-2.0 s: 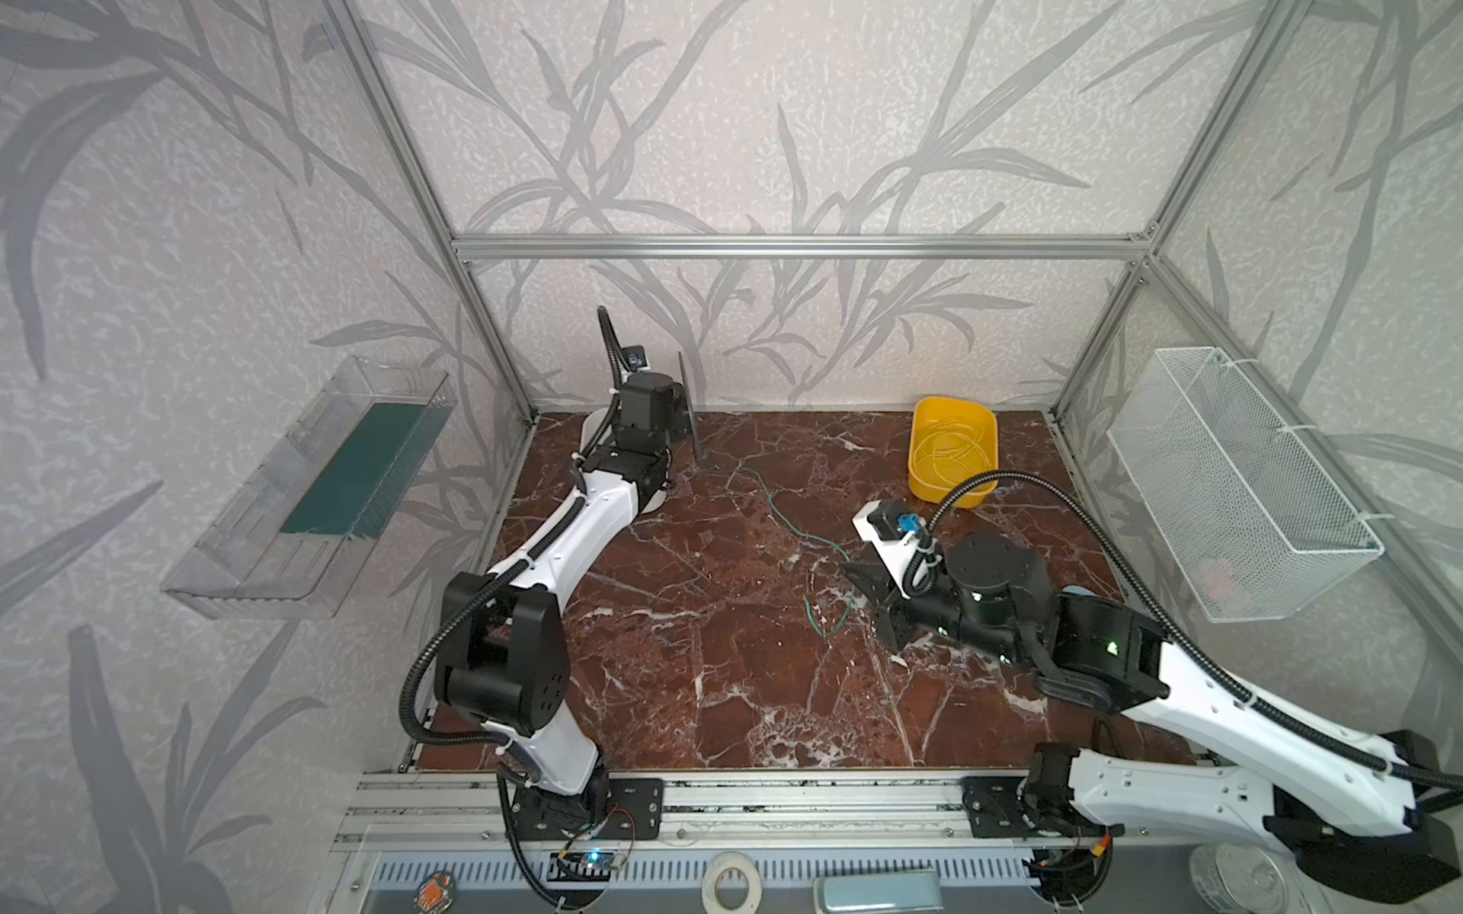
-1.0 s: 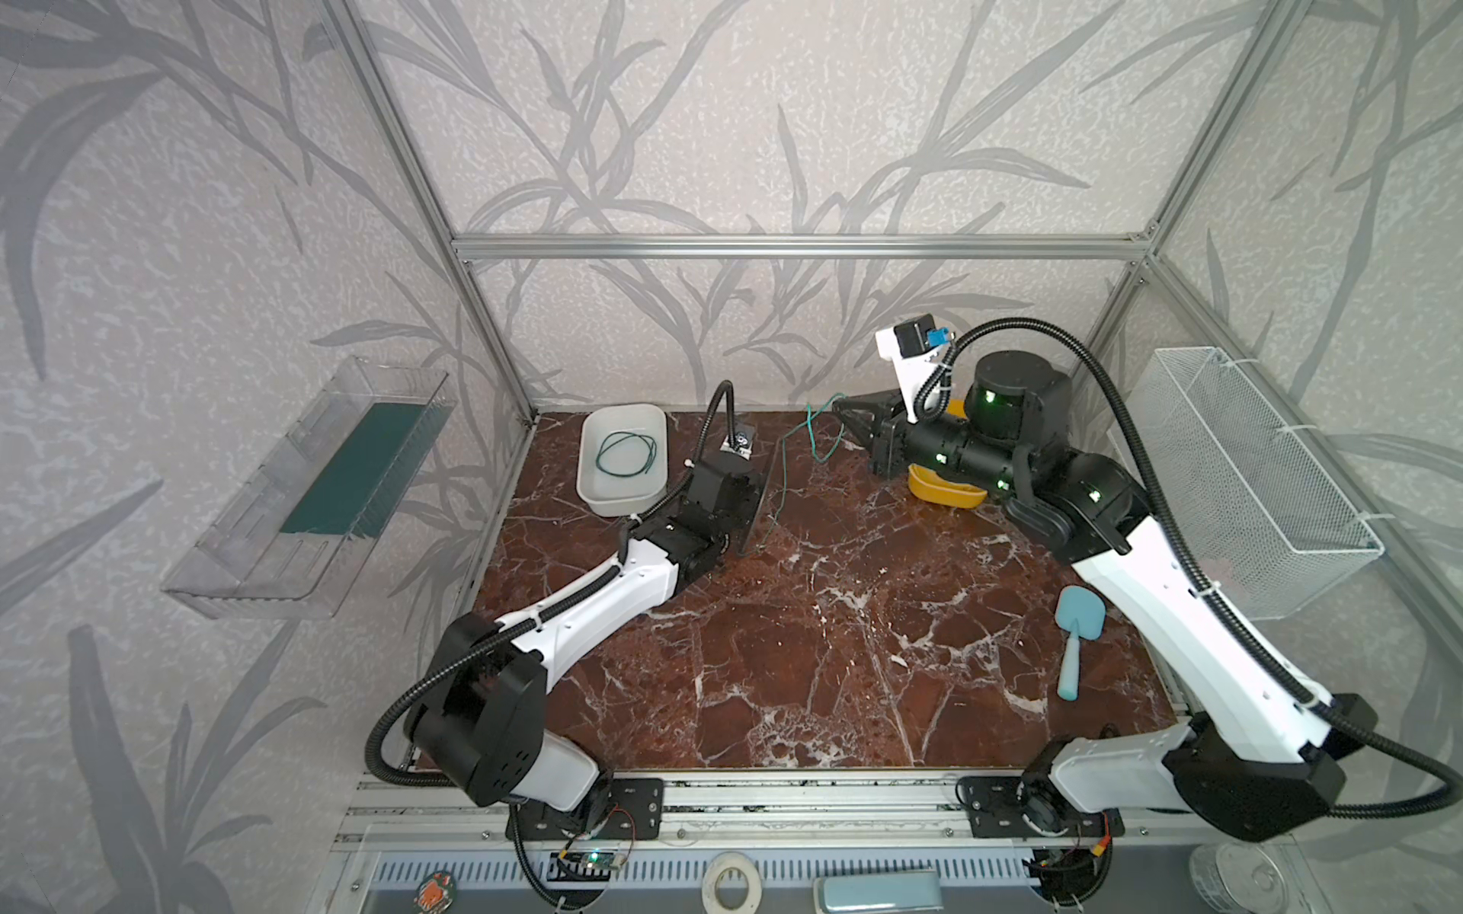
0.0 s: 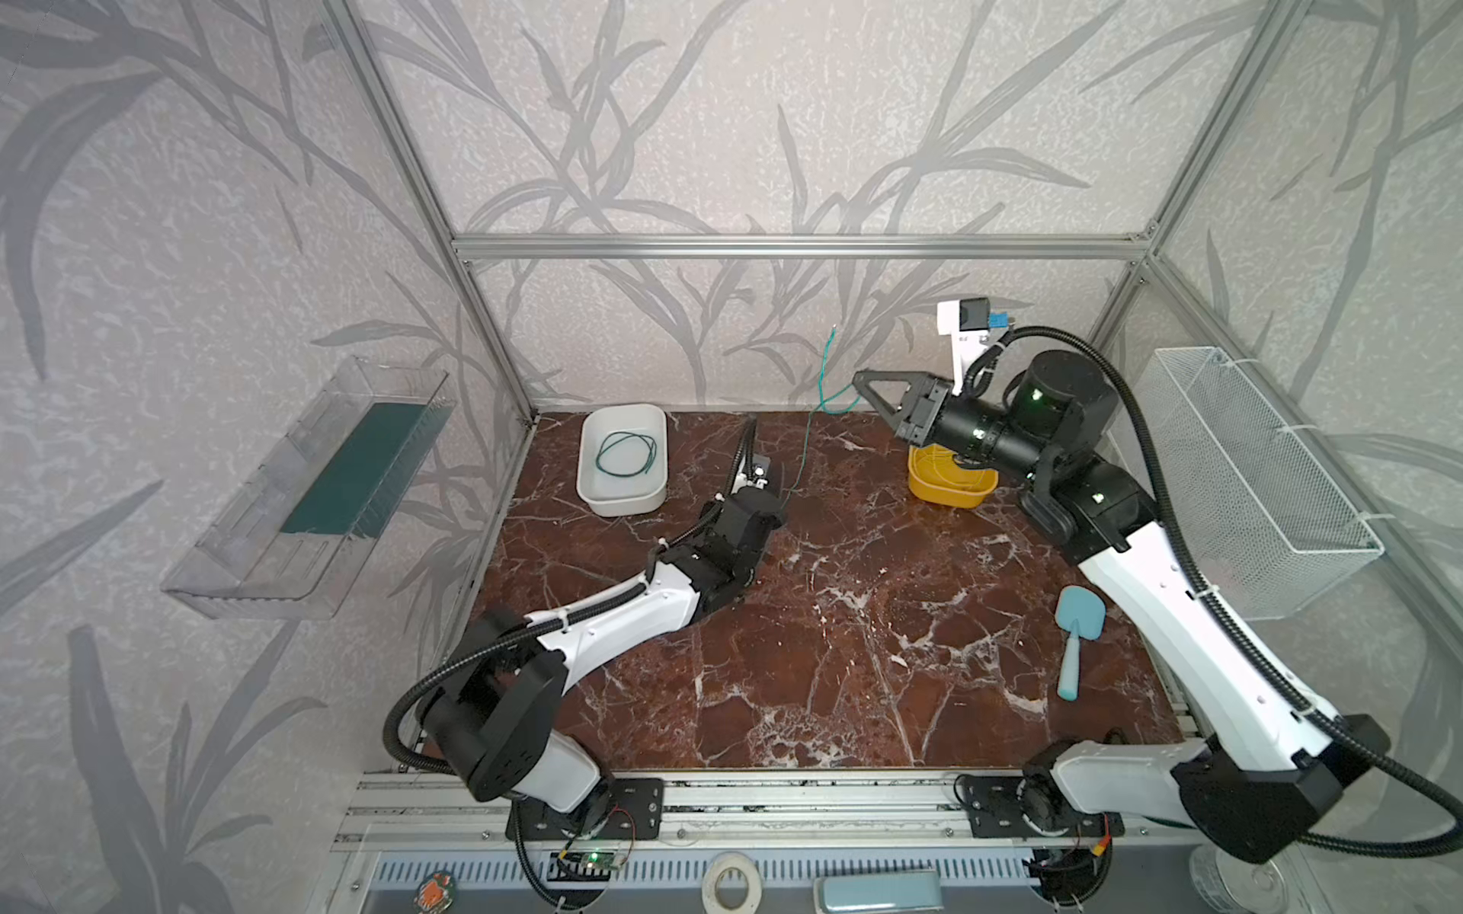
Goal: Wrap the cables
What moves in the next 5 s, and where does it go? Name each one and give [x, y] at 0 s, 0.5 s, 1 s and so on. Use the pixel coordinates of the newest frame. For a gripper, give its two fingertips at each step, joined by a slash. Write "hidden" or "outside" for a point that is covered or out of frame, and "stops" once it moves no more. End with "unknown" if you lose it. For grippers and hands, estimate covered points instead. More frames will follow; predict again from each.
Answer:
dark grey spool: [764, 489] [747, 530] [741, 544] [733, 452] [722, 409] [747, 430] [774, 468] [794, 501] [800, 520] [802, 532] [788, 520]
thin green cable: [807, 432] [812, 430] [791, 500] [741, 447] [733, 435] [761, 465] [791, 479] [825, 478] [826, 499] [818, 520] [804, 515]
robot's left gripper: [732, 496]/[734, 497] [727, 521]/[729, 522] [720, 519]/[723, 521] [692, 429]/[694, 429] [682, 387]/[685, 386] [706, 412]/[708, 412] [742, 459]/[744, 459] [766, 493]/[769, 494] [790, 521]/[792, 522] [787, 540]/[789, 541] [781, 546]/[783, 548]
robot's right gripper: [858, 375]/[859, 375] [895, 335]/[897, 336] [891, 414]/[892, 415] [849, 491]/[850, 491] [796, 565]/[797, 564] [772, 559]/[773, 558] [810, 506]/[811, 505] [846, 456]/[847, 455] [869, 457]/[870, 457] [866, 491]/[868, 492] [898, 461]/[908, 464]

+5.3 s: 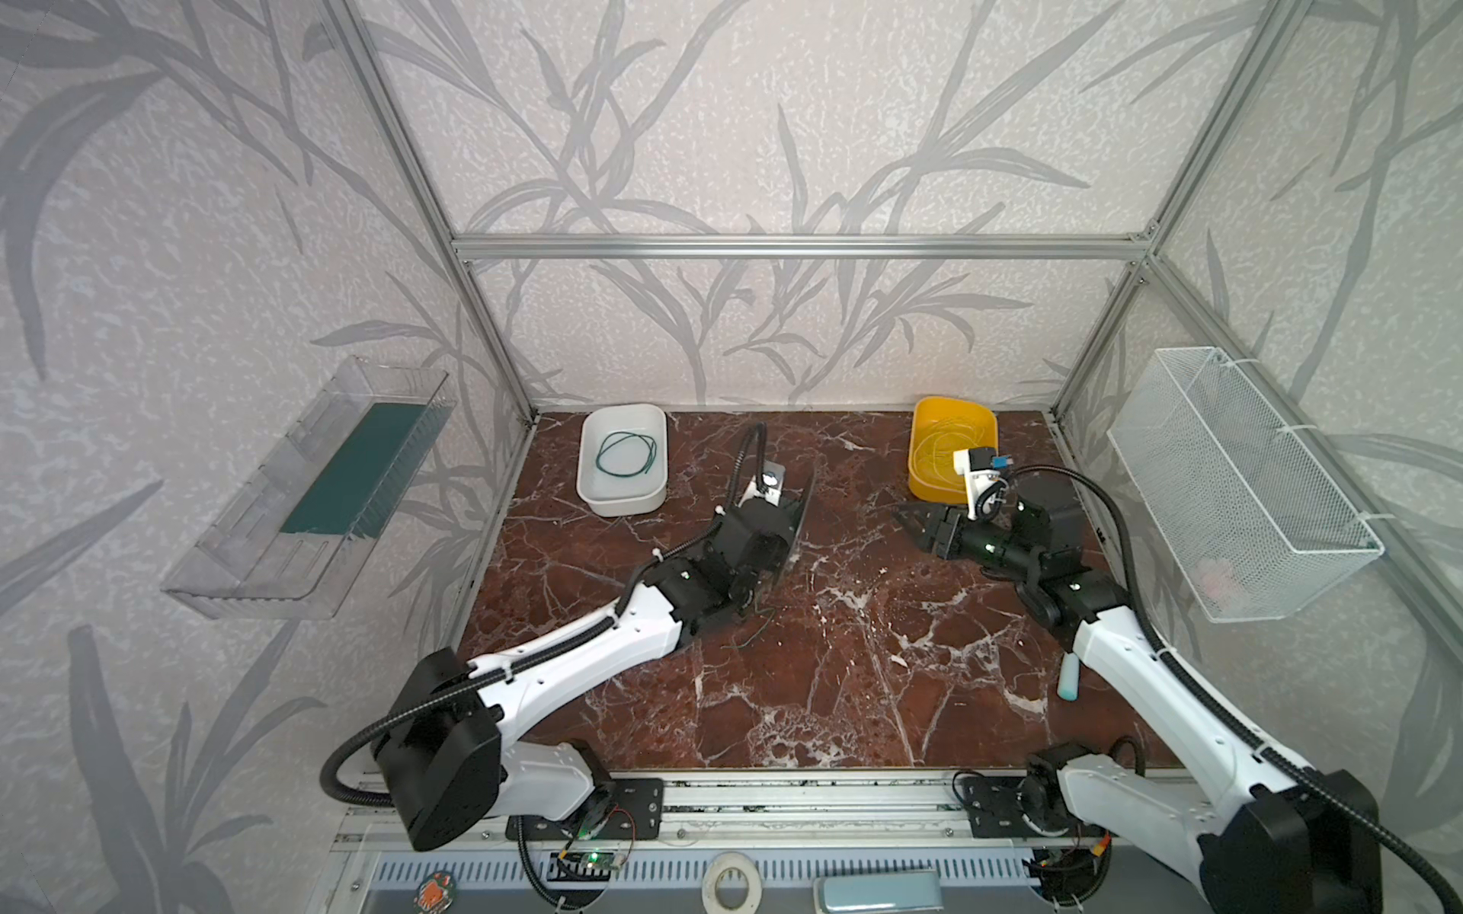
dark grey spool: [779, 512] [766, 434] [772, 427] [759, 418] [725, 401] [724, 411] [746, 430] [765, 486] [773, 519] [761, 512] [742, 474]
thin green cable: [795, 512] [782, 468] [783, 459] [778, 459] [767, 485] [774, 509] [787, 498] [804, 484] [800, 489] [767, 505] [745, 475]
robot's left gripper: [757, 504]/[759, 505] [734, 427]/[736, 427] [737, 423]/[740, 423] [729, 419]/[731, 419] [676, 394]/[679, 394] [694, 398]/[696, 398] [719, 413]/[721, 414] [749, 476]/[751, 477] [759, 515]/[761, 517] [736, 476]/[738, 477] [698, 434]/[700, 433]
robot's right gripper: [892, 510]/[910, 510] [851, 572]/[878, 559] [824, 542]/[845, 540] [821, 521]/[822, 521] [812, 597]/[813, 597] [855, 630]/[856, 629] [846, 573]/[848, 571] [884, 443]/[885, 442] [888, 422]/[889, 421] [853, 491]/[854, 490] [813, 540]/[814, 539]

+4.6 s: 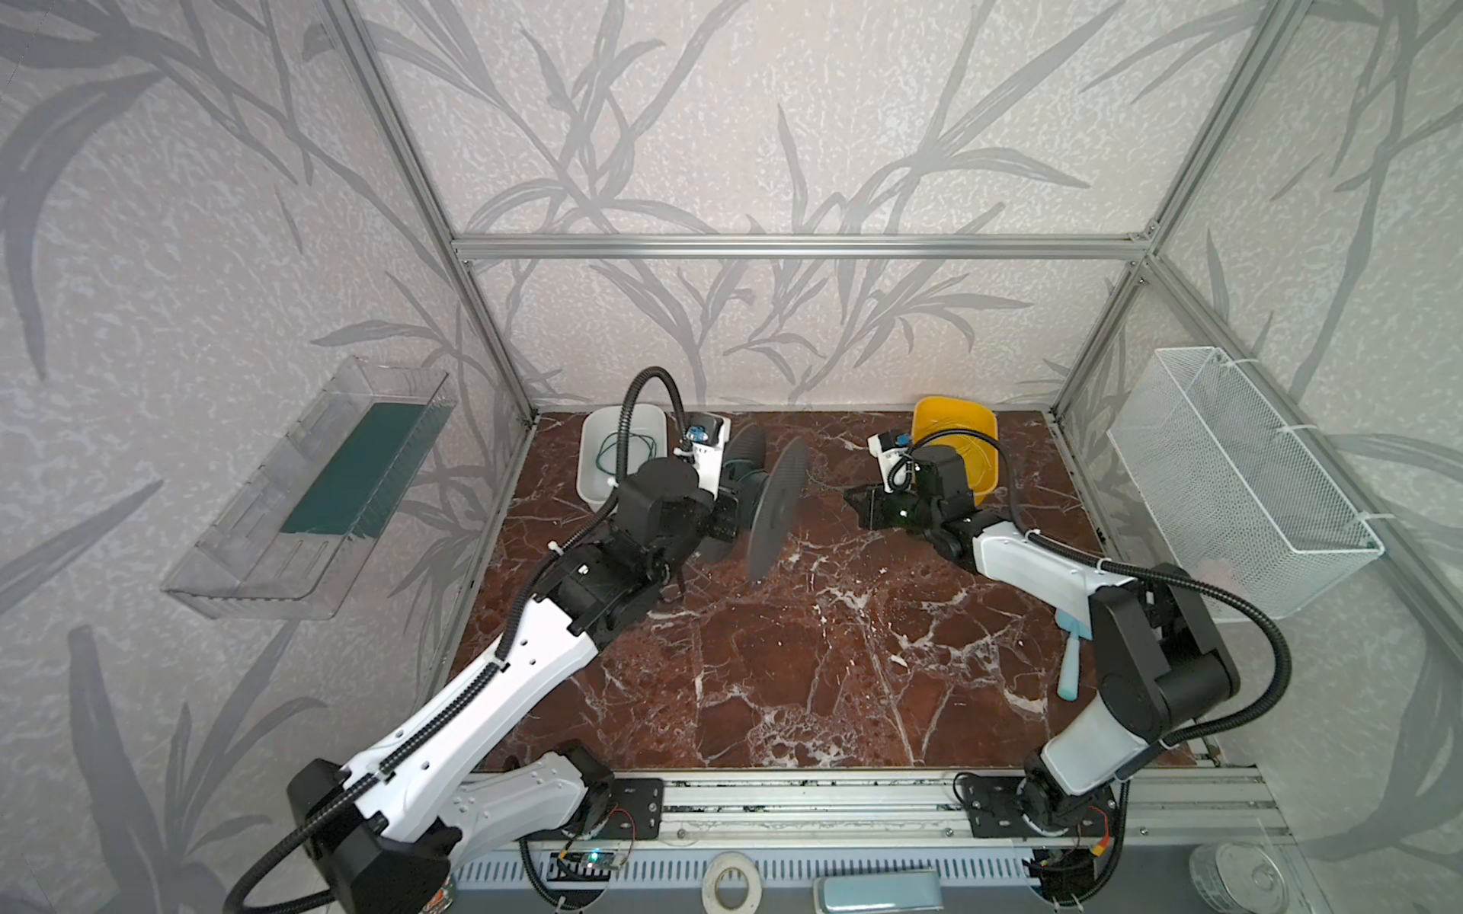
dark grey spool: [754, 500] [740, 469] [750, 471] [782, 491] [802, 514] [816, 530] [823, 523] [825, 530] [832, 532] stops
thin green cable: [759, 496] [743, 471] [753, 477] [783, 498] [802, 519] [816, 532] [823, 526] [825, 530] [832, 532] stops
robot's left gripper: [727, 465]/[730, 466] [696, 433]/[699, 433] [709, 440]/[711, 440] [757, 458]/[760, 458] [777, 489]/[780, 489] [792, 511]/[794, 511] [799, 515]/[801, 516] [802, 533]/[805, 534] [810, 537]/[813, 538] stops
robot's right gripper: [848, 494]/[849, 494] [808, 546]/[809, 545] [778, 570]/[779, 569] [785, 585]/[786, 584] [802, 605]/[804, 604] [809, 606]/[810, 605] [817, 604]/[818, 603] [818, 616]/[819, 616] [825, 619]/[825, 619] [827, 614]/[828, 614] [831, 606]/[832, 607]

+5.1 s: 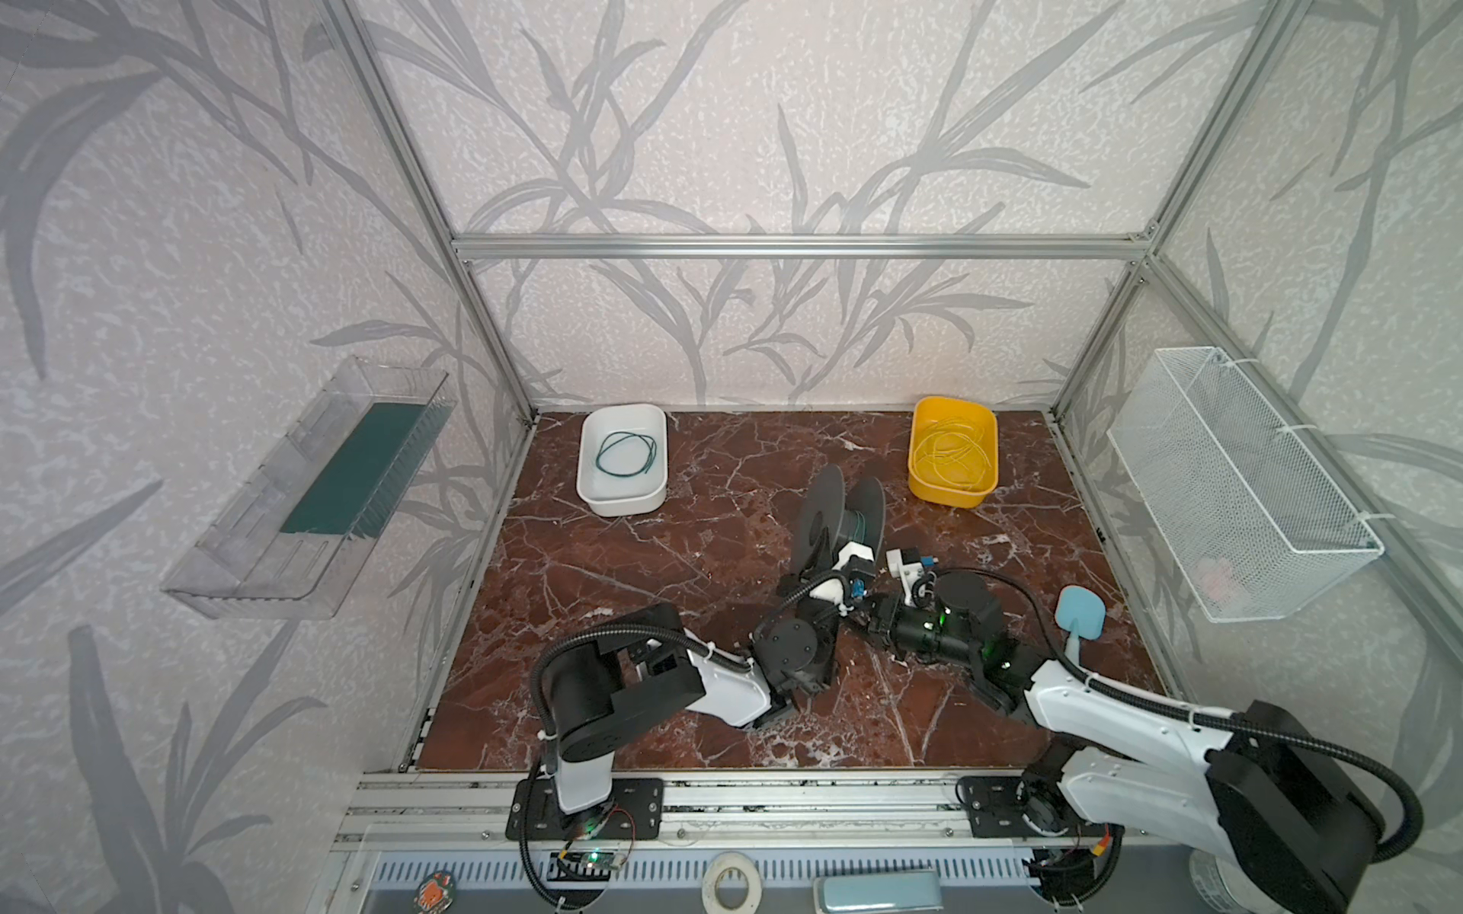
dark grey spool: [841, 528] [844, 537] [809, 552] [791, 556] [788, 561] [784, 570] [793, 565] stops
thin green cable: [844, 528] [846, 537] [810, 552] [791, 556] [788, 561] [784, 574] hidden hidden hidden hidden hidden
robot's left gripper: [825, 530]/[827, 531] [830, 534]/[832, 535] [816, 554]/[817, 555] [797, 558]/[798, 559] [785, 554]/[787, 556] [792, 559]/[793, 560] [829, 558]/[830, 560] [837, 568]/[837, 573] [837, 563]/[836, 608] [806, 553]/[843, 616] [625, 529]/[690, 542]
robot's right gripper: [836, 606]/[836, 607] [841, 611]/[841, 612] [853, 597]/[859, 603] [898, 575]/[908, 582] [879, 522]/[895, 520] [891, 543]/[914, 538] [939, 562]/[972, 565] [945, 563]/[978, 568] [941, 555]/[977, 560] [933, 534]/[987, 537] [924, 551]/[984, 535]

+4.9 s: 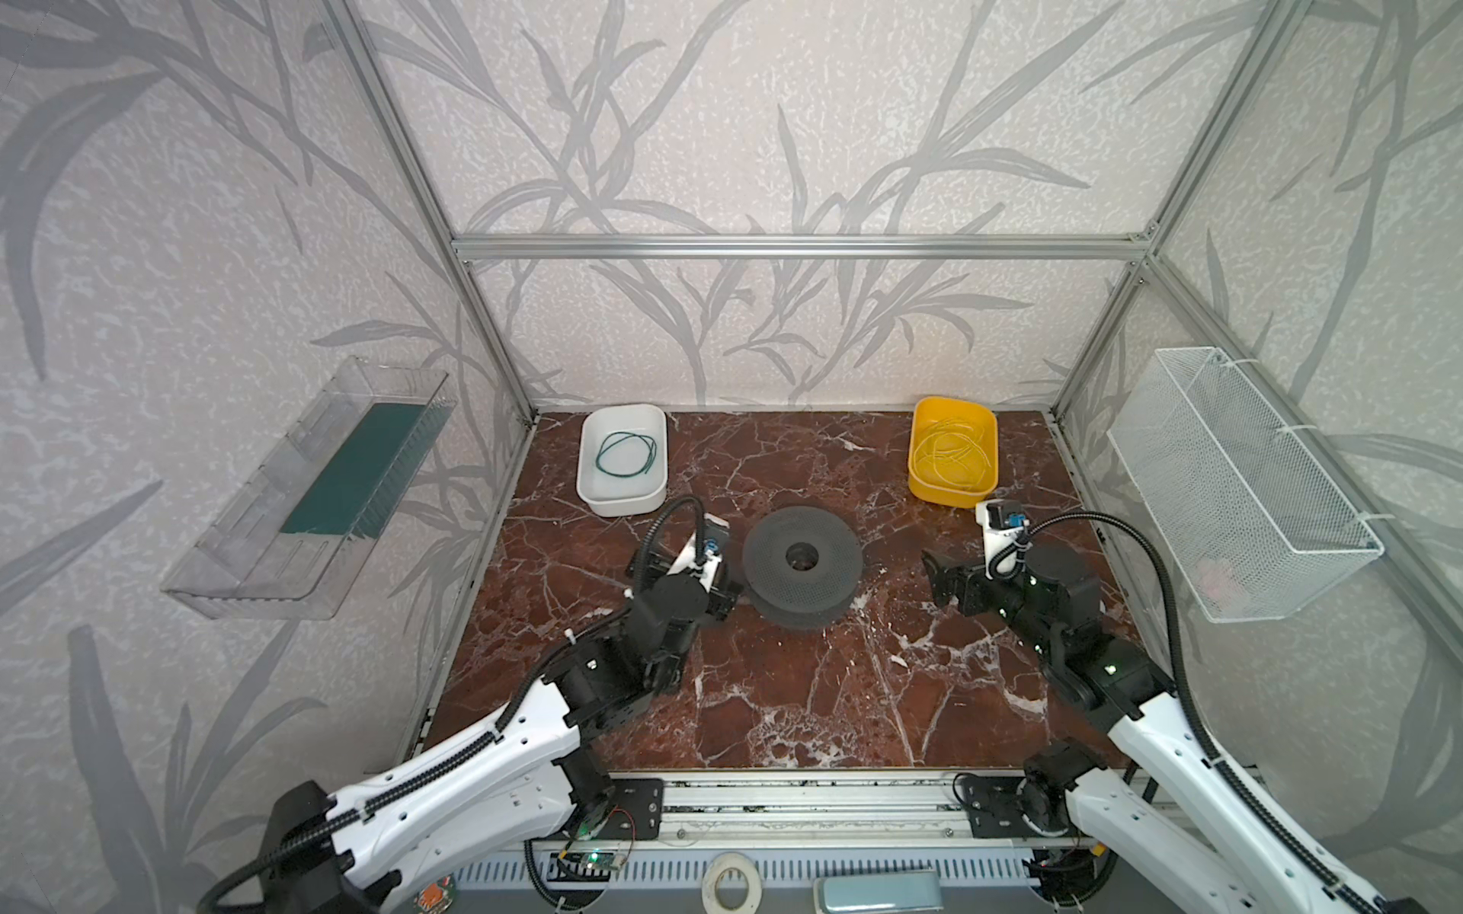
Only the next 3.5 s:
robot's left gripper: [667, 530]/[728, 557] [566, 554]/[630, 548] [569, 554]/[627, 546] [576, 530]/[632, 523] stops

